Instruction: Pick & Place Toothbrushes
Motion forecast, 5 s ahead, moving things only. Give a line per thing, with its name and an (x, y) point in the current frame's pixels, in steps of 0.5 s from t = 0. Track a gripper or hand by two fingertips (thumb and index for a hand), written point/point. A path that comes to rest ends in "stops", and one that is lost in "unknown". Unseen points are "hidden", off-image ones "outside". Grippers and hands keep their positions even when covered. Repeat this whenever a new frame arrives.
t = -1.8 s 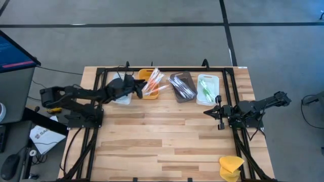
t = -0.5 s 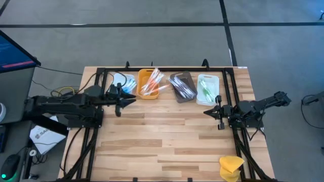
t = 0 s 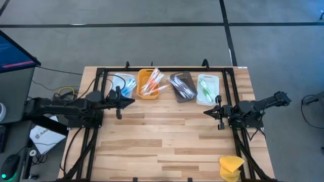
robot's left gripper: (135, 100)/(135, 101) (134, 110)/(134, 110) (131, 111)/(131, 111) (129, 108)/(129, 108) (123, 110)/(123, 110) (127, 114)/(127, 114) (129, 115)/(129, 115) (126, 115)/(126, 115) (123, 113)/(123, 114) stops

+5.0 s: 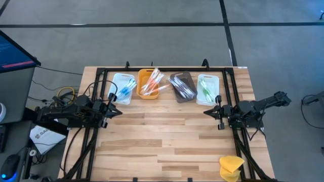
human hand: outside outside (3, 160)/(13, 158) (4, 160)/(14, 159) (7, 161)/(15, 159) (8, 161)/(15, 160) stops

